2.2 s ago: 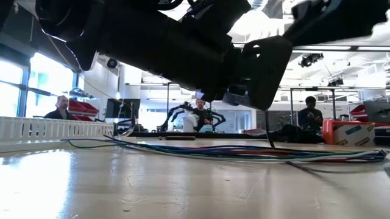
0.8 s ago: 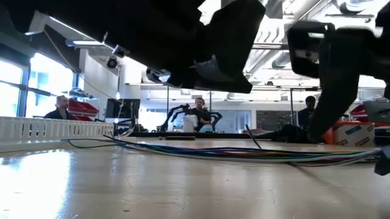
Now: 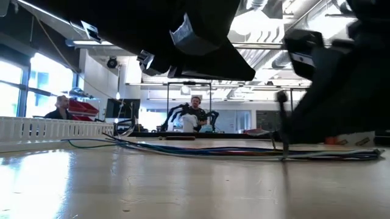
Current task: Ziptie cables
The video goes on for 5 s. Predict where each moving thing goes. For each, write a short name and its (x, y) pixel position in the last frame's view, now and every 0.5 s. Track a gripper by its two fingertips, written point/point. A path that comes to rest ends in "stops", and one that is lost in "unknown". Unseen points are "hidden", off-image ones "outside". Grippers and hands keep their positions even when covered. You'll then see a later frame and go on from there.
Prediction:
multicolored wire bundle: (233, 152) (222, 150) stops
black zip tie: (281, 141) (291, 125) (293, 125) (294, 126) (294, 126) (294, 126) (295, 125) (296, 124) (296, 121) stops
robot's left gripper: (247, 75)/(250, 75) (282, 87)/(295, 84) (301, 74)/(313, 70) (301, 74)/(310, 73) (302, 76)/(319, 71) (320, 58)/(323, 56) (320, 58)/(320, 58) (319, 59)/(319, 59) (304, 51)/(314, 47) (329, 61)/(353, 50) (335, 56)/(336, 56)
robot's right gripper: (287, 138)/(287, 138) (309, 83)/(309, 83) (315, 85)/(315, 85) (315, 85)/(315, 85) (315, 85)/(315, 85) (315, 85)/(315, 85) (315, 85)/(315, 85) (309, 81)/(304, 81) (305, 44)/(305, 44) (311, 39)/(311, 39) (311, 40)/(311, 40)

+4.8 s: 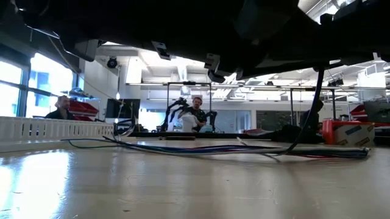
black zip tie: (297, 119) (296, 119) (297, 119) (298, 120) (300, 121) (299, 123) (299, 137) (298, 138) (297, 138) (295, 136) (291, 131)
robot's left gripper: (329, 58)/(343, 52) (332, 57)/(332, 57) (334, 55)/(334, 55) (337, 58)/(337, 58) (337, 61)/(337, 61) (335, 65)/(335, 65) (333, 94)/(333, 94) (333, 93)/(333, 93) (333, 93)/(333, 93) (333, 94)/(333, 94) (329, 86)/(329, 86)
robot's right gripper: (311, 40)/(311, 40) (322, 35)/(305, 43) outside outside (333, 22)/(333, 22) (316, 42)/(316, 42) (265, 117)/(265, 118) (250, 141)/(251, 144) (242, 142)/(241, 147) (242, 144)/(242, 144) (251, 122)/(251, 122)

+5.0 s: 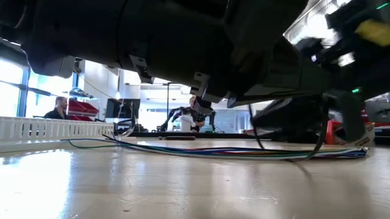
multicolored wire bundle: (225, 153) (230, 151) (236, 151) (239, 150) (241, 149) stops
black zip tie: (291, 131) (300, 109) (303, 106) (307, 105) (307, 102) (306, 98) (306, 98) (306, 98) (306, 98) (308, 98) (309, 95)
robot's left gripper: (329, 86)/(329, 86) (328, 54)/(328, 54) (338, 44)/(338, 44) (342, 43)/(342, 43) (343, 45)/(343, 45) (342, 46)/(342, 46) stops
robot's right gripper: (251, 122)/(251, 122) (277, 99)/(276, 99) (272, 98)/(272, 97) (285, 87)/(285, 87) (284, 84)/(284, 84) (280, 72)/(280, 72) (284, 73)/(284, 73) (285, 75)/(285, 75) (282, 78)/(282, 78) (291, 72)/(291, 72) (295, 69)/(295, 69)

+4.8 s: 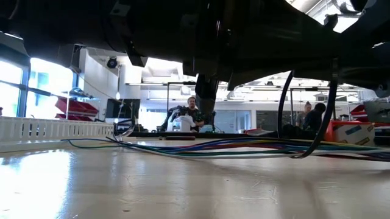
multicolored wire bundle: (243, 147) (243, 145) (241, 150) (239, 155) (239, 155) (239, 156) (236, 155) (235, 155) (238, 153) stops
black zip tie: (308, 97) (310, 92) (301, 104) (295, 114) (294, 114) (294, 117) (291, 117) (291, 112) (288, 106) stops
robot's left gripper: (342, 49)/(342, 49) (341, 49)/(341, 49) (325, 46)/(325, 46) (301, 54)/(301, 54) (300, 57)/(300, 57) (299, 61)/(299, 61) (297, 65)/(297, 65) (294, 62)/(294, 62) (302, 50)/(302, 50) (306, 61)/(306, 61) (306, 62)/(306, 62)
robot's right gripper: (294, 71)/(294, 71) (301, 60)/(301, 60) (313, 54)/(313, 54) (297, 39)/(297, 39) (282, 100)/(278, 101) (280, 139)/(273, 146) (270, 140)/(270, 140) (263, 105)/(263, 105) (254, 104)/(254, 104) (258, 96)/(258, 96) (257, 95)/(257, 95)

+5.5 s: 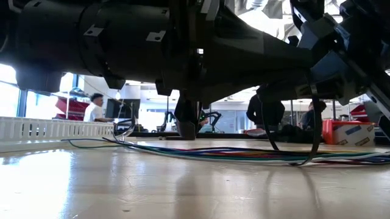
multicolored wire bundle: (240, 155) (241, 153) (243, 151) (243, 155) (243, 156) (243, 156) (243, 156) (244, 155) (245, 152) (243, 149) (238, 147)
black zip tie: (290, 107) (292, 103) (294, 101) (299, 105) (302, 108) (301, 106) (299, 104) (297, 103) (294, 91) (293, 84) (295, 85)
robot's left gripper: (305, 63)/(305, 63) (305, 63)/(305, 63) (308, 66)/(308, 66) (303, 71)/(303, 71) (278, 83)/(278, 83) (258, 89)/(268, 87) (274, 101)/(290, 104) (277, 99)/(278, 99) (272, 91)/(272, 91) (279, 77)/(279, 77) (275, 73)/(275, 73)
robot's right gripper: (258, 97)/(258, 97) (261, 83)/(261, 83) (276, 69)/(276, 69) (289, 63)/(289, 63) (293, 69)/(293, 69) (286, 72)/(286, 72) (285, 63)/(285, 63) (285, 64)/(285, 63) (302, 97)/(268, 72) outside/(314, 116) (358, 181)/(334, 171)

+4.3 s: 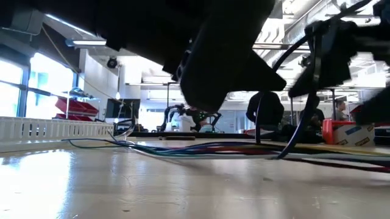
multicolored wire bundle: (245, 150) (240, 148) (235, 145) (236, 142) (241, 148) (239, 150) (235, 150) (233, 151) (235, 150) stops
black zip tie: (292, 84) (294, 85) (296, 85) (300, 86) (295, 92) (295, 91) (297, 87) (299, 85) (302, 85) (305, 84) (306, 84)
robot's left gripper: (281, 82)/(281, 82) (275, 74)/(275, 74) (276, 73)/(276, 73) (281, 87)/(281, 87) (278, 97)/(278, 97) (280, 99)/(280, 99) (278, 106)/(278, 106) (279, 81)/(279, 81) (296, 86)/(296, 86) (286, 91)/(286, 91) (286, 91)/(286, 91)
robot's right gripper: (351, 119)/(292, 98) (377, 175)/(319, 156) (335, 167)/(333, 166) (345, 127)/(345, 127) (370, 137)/(370, 137) (378, 121)/(378, 121) (356, 158)/(351, 155) (351, 102)/(331, 96) outside/(363, 67) (347, 62)/(328, 77) (323, 39)/(315, 54)

